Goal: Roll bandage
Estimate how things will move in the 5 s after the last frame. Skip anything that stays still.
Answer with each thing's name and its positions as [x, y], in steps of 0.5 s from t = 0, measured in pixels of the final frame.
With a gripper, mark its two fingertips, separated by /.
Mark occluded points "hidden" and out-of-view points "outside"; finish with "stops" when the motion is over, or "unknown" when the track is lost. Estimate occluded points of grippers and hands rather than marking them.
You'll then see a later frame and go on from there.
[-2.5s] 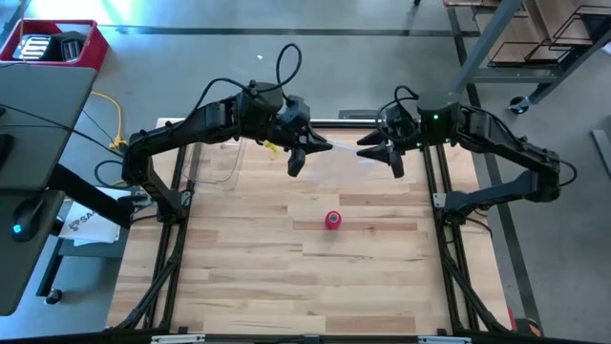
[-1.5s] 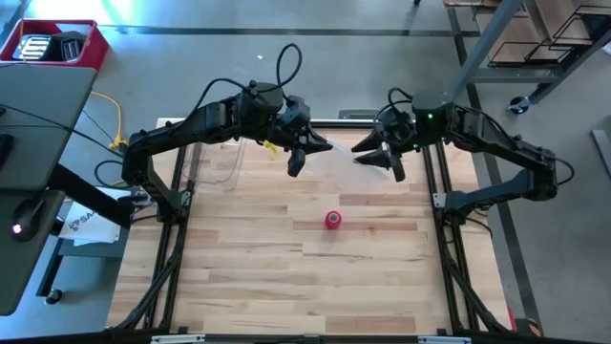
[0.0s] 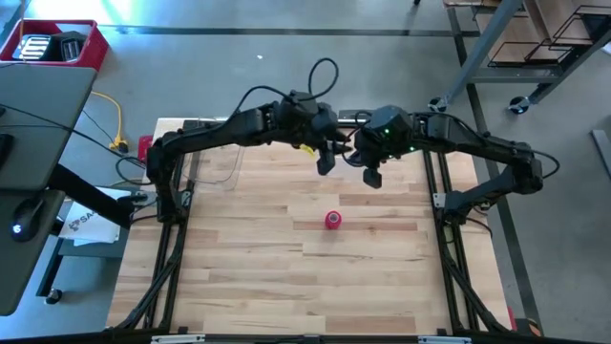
clear plastic zip bag: [344, 170] [342, 170] [341, 169] [341, 169] [340, 170] [338, 170] [336, 172] [334, 171] [333, 172] [326, 174] [317, 175]
robot's left gripper: [349, 140]/[351, 148] [347, 140]/[350, 154] [336, 145]/[340, 159] [337, 145]/[341, 157] [333, 152]/[336, 158] [330, 148]/[333, 155] [332, 163]/[332, 163] [323, 160]/[323, 160] [326, 161]/[326, 161] [318, 146]/[318, 146] [286, 152]/[286, 152]
robot's right gripper: [348, 162]/[348, 162] [347, 162]/[347, 162] [344, 161]/[344, 161] [344, 162]/[344, 162] [344, 162]/[344, 162] [344, 162]/[344, 162] [344, 163]/[344, 162] [343, 169]/[342, 161] [337, 174]/[337, 166] [338, 191]/[337, 183] [351, 165]/[351, 156]

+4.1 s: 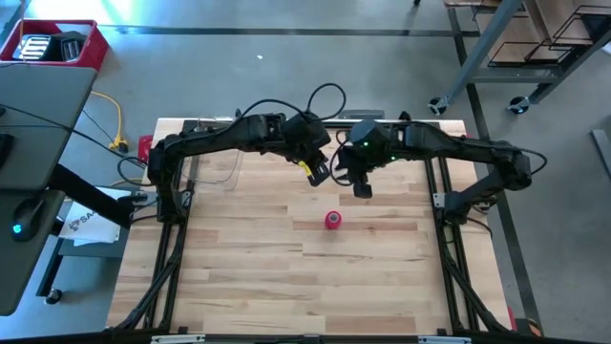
pink bandage roll: [333, 220] [333, 220] [333, 220] [333, 220] [333, 220] [333, 220] [333, 221] [322, 219] [312, 217] [313, 219] [317, 219]
clear plastic zip bag: [333, 172] [324, 174] [315, 176] [305, 178] [293, 193] [282, 206] [282, 207] [286, 213] [297, 219] [307, 223] [313, 224]
robot's left gripper: [326, 159]/[326, 159] [317, 146]/[317, 146] [277, 150]/[277, 150] [275, 167]/[275, 167] [265, 202]/[265, 202] [273, 209]/[273, 209] [273, 211]/[273, 211] [278, 219]/[278, 219] [311, 224]/[311, 224] stops
robot's right gripper: [337, 179]/[336, 171] [337, 185]/[336, 177] [352, 167]/[352, 158] [348, 193]/[352, 181] [335, 219]/[338, 206] [336, 218]/[339, 209] [333, 216]/[336, 210] [329, 220]/[330, 219] [313, 206]/[313, 206] [321, 211]/[321, 211] [328, 212]/[328, 212]

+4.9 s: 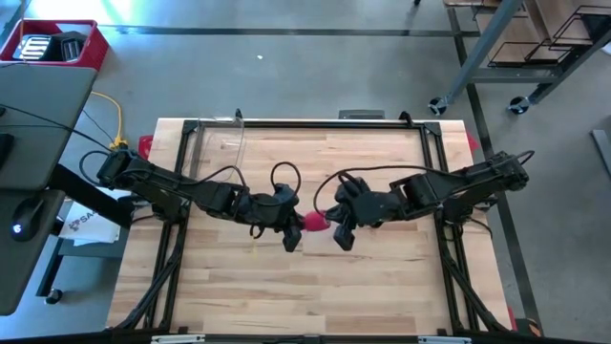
pink bandage roll: [316, 221] [320, 214] [325, 207] [323, 208] [316, 221] [311, 227] [311, 216] [311, 200] [310, 195] [315, 202] [316, 207]
clear plastic zip bag: [312, 226] [315, 220] [318, 214] [313, 226] [303, 236] [299, 238] [301, 221] [303, 200] [303, 193] [306, 206] [307, 213]
robot's left gripper: [312, 224]/[312, 224] [313, 217]/[313, 217] [314, 214]/[314, 214] [317, 210]/[317, 210] [314, 213]/[314, 213] [307, 221]/[307, 221] [302, 209]/[302, 209] [307, 202]/[307, 202] [308, 203]/[308, 203] [308, 202]/[308, 202] [307, 208]/[307, 208]
robot's right gripper: [323, 215]/[323, 215] [334, 212]/[334, 212] [332, 203]/[332, 203] [328, 199]/[328, 199] [317, 223]/[317, 223] [309, 228]/[309, 228] [313, 213]/[313, 213] [307, 201]/[307, 201] [305, 197]/[305, 197] [317, 185]/[317, 185] [339, 202]/[340, 187]

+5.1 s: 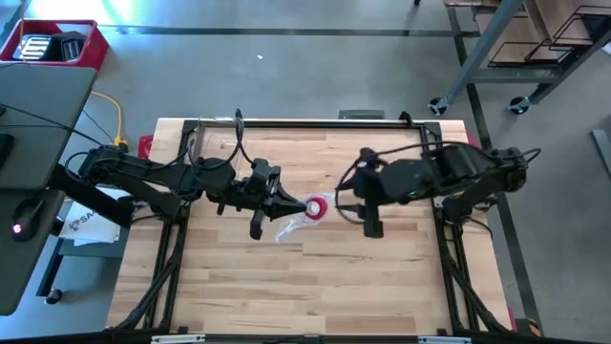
pink bandage roll: [316, 207] [307, 208] [298, 209] [301, 240] [300, 253] [299, 253] [299, 253] hidden [313, 243] [324, 252] [328, 263]
clear plastic zip bag: [307, 214] [303, 211] [299, 208] [304, 240] [309, 266] [309, 268] [308, 263] [310, 244] [320, 243] [331, 260] [335, 281]
robot's left gripper: [307, 208]/[307, 208] [306, 210]/[306, 210] [298, 199]/[299, 200] [296, 217]/[296, 217] [294, 224]/[294, 224] [290, 235]/[290, 235] [291, 243]/[291, 243] [280, 204]/[280, 205] [295, 209]/[297, 219] [309, 221]/[312, 239] [308, 233]/[312, 250]
robot's right gripper: [337, 205]/[337, 189] [333, 200]/[333, 198] [336, 206]/[336, 206] [352, 212]/[352, 206] [352, 254]/[349, 241] [348, 278]/[341, 267] [330, 277]/[326, 271] [325, 258]/[325, 258] [315, 238]/[315, 238] [320, 234]/[320, 234] [368, 278]/[367, 274]

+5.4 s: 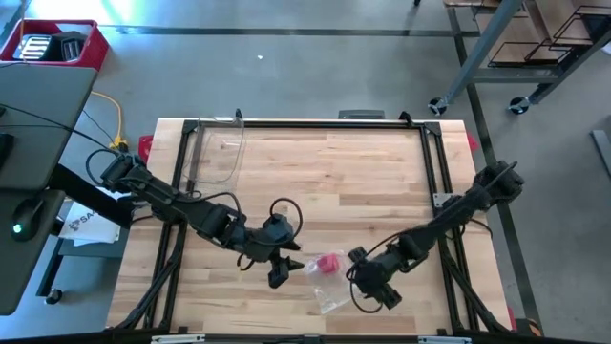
pink bandage roll: [328, 263] [333, 260] [338, 250] [335, 246] [331, 246] [316, 248] [312, 256] [317, 253] [316, 259] stops
clear plastic zip bag: [333, 281] [332, 274] [331, 254] [331, 242] [334, 241] [322, 243] [319, 250] [324, 249] stops
robot's left gripper: [300, 248]/[304, 264] [301, 252]/[305, 267] [317, 242]/[316, 262] [328, 221]/[327, 244] [331, 222]/[330, 237] [319, 237]/[319, 237] [309, 246]/[309, 246] [315, 249]/[315, 249] [316, 248]/[316, 248] [315, 249]/[315, 249] [312, 251]/[312, 251]
robot's right gripper: [364, 298]/[354, 284] [359, 292]/[357, 288] [346, 267]/[346, 267] [341, 241]/[341, 241] [339, 239]/[339, 239] [340, 239]/[339, 235] [352, 234]/[352, 226] [346, 243]/[345, 238] [343, 244]/[343, 235] [339, 233]/[339, 232] [331, 236]/[331, 232]

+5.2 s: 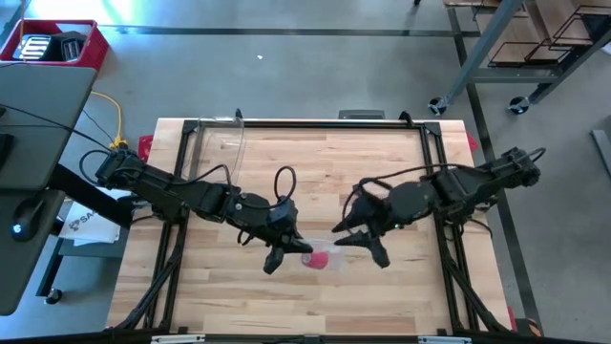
pink bandage roll: [315, 259] [314, 260] [314, 260] [313, 261] [311, 260] [308, 259] [306, 249] [321, 221] [331, 217] [334, 236] [335, 235]
clear plastic zip bag: [322, 254] [323, 255] [322, 255] [319, 255] [315, 253] [316, 254] [315, 247] [323, 218] [332, 212] [341, 228] [342, 227]
robot's left gripper: [312, 251]/[312, 251] [311, 251]/[311, 251] [311, 251]/[311, 251] [311, 251]/[311, 251] [307, 251]/[307, 251] [307, 250]/[307, 250] [311, 238]/[311, 241] [325, 215]/[321, 233] [310, 179]/[307, 197] [355, 208]/[354, 226] [355, 214]/[355, 218]
robot's right gripper: [334, 243]/[332, 233] [355, 238]/[354, 224] [338, 252]/[338, 237] [333, 245]/[333, 243] [327, 244]/[327, 238] [340, 259]/[340, 246] [336, 246]/[336, 246] [349, 215]/[349, 215] stops

